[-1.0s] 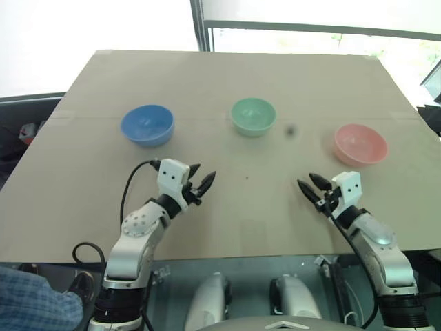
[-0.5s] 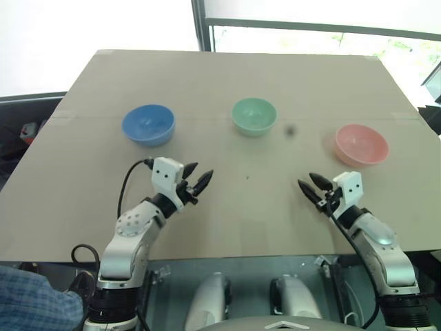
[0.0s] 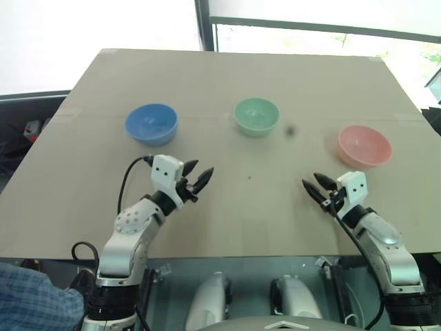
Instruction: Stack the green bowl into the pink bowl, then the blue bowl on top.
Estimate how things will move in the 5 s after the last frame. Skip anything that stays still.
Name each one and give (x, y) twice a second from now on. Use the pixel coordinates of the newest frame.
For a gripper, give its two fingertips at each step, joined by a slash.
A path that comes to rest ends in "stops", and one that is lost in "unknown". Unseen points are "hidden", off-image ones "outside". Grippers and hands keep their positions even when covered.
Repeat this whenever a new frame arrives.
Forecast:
pink bowl: (364, 147) (364, 147) (364, 147) (363, 145) (363, 143) (293, 151) (260, 164) (258, 165) (255, 166) (252, 174) (252, 183)
green bowl: (256, 117) (256, 117) (256, 117) (256, 117) (256, 117) (256, 117) (256, 117) (254, 116) (250, 115) stops
blue bowl: (152, 124) (152, 124) (152, 124) (152, 124) (152, 124) (152, 124) (152, 124) (148, 125) (142, 126) (137, 127) (136, 128)
left gripper: (198, 160)/(214, 167) (201, 161)/(216, 168) (219, 159)/(229, 176) (228, 157)/(237, 176) (229, 158)/(238, 177) (211, 163)/(220, 181) (172, 170)/(183, 185) (170, 147)/(183, 159) (160, 134)/(175, 144) (156, 138)/(172, 147) (159, 142)/(174, 152)
right gripper: (314, 173)/(302, 179) (323, 170)/(312, 177) (356, 152)/(344, 161) (345, 153)/(336, 162) (345, 158)/(338, 161) (285, 168)/(276, 175) (251, 177)/(247, 191) (257, 132)/(246, 161) (247, 112)/(238, 132) (237, 121)/(232, 133) (234, 129)/(231, 135)

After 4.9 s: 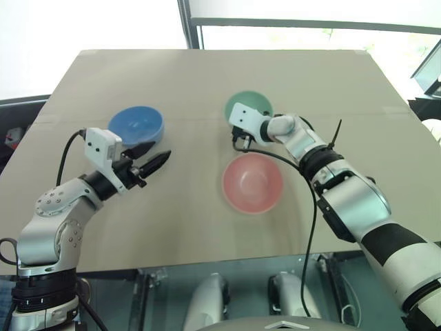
pink bowl: (252, 183) (254, 181) (255, 179) (260, 179) (259, 179) (263, 179) (264, 179) stops
green bowl: (249, 112) (245, 115) (242, 118) (259, 164) (260, 174) (264, 174) (265, 174) stops
blue bowl: (136, 128) (137, 128) (139, 128) (144, 125) (144, 125) (148, 124) (148, 122) (146, 120) (198, 91) (263, 131) (278, 139)
left gripper: (156, 141)/(171, 150) (173, 146)/(186, 157) (191, 150)/(201, 164) (197, 148)/(205, 164) (175, 139)/(187, 152) (156, 127)/(170, 140) (161, 130)/(169, 138) (164, 131)/(170, 135) (211, 111)/(215, 117) (258, 157)/(258, 164) (274, 163)/(274, 172)
right gripper: (234, 128)/(232, 133) (234, 135)/(230, 143) (233, 143)/(229, 153) (244, 142)/(238, 170) (290, 126)/(280, 155) (305, 120)/(294, 149) (307, 119)/(297, 149) (311, 113)/(300, 143) (310, 113)/(299, 144) (309, 116)/(299, 146) (309, 122)/(298, 152)

